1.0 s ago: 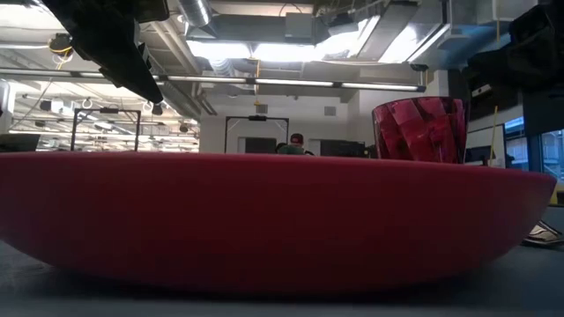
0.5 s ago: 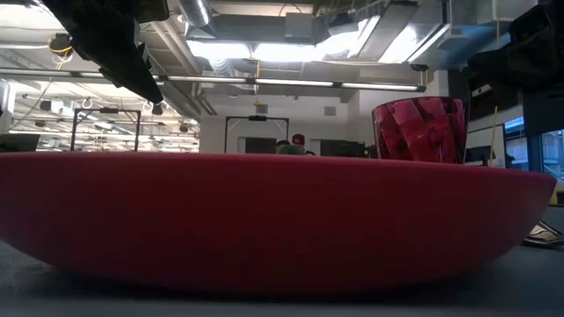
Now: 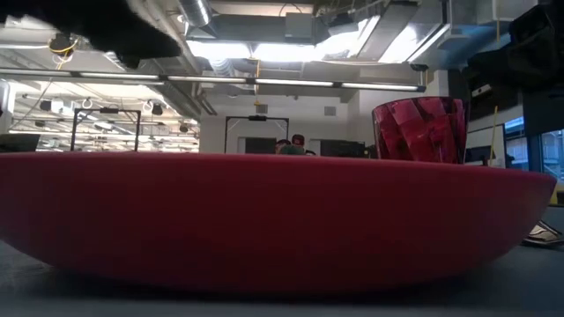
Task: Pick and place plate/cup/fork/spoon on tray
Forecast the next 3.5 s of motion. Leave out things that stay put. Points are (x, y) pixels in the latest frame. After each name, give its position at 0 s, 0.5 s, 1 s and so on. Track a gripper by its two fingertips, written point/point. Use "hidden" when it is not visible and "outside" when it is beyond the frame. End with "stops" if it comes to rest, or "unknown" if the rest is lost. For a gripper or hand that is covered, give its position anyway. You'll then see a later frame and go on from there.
robot's left gripper: (185, 49)/(184, 46) (141, 60)/(135, 55) (137, 69)/(133, 66) (144, 72)/(140, 70) stops

